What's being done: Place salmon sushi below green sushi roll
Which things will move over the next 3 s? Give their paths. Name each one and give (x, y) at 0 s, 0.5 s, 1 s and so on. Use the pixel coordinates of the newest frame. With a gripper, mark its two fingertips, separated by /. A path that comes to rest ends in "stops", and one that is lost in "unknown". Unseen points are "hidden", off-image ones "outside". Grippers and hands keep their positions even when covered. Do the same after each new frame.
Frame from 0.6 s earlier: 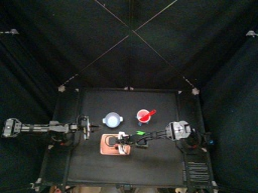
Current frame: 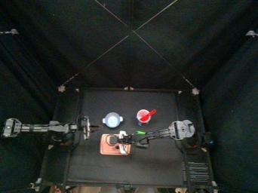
salmon sushi: (118, 147) (128, 147) (136, 152) (140, 154) stops
robot's right gripper: (115, 149)/(115, 141) (123, 150)/(123, 142) (135, 156)/(135, 149) (141, 159)/(141, 152) stops

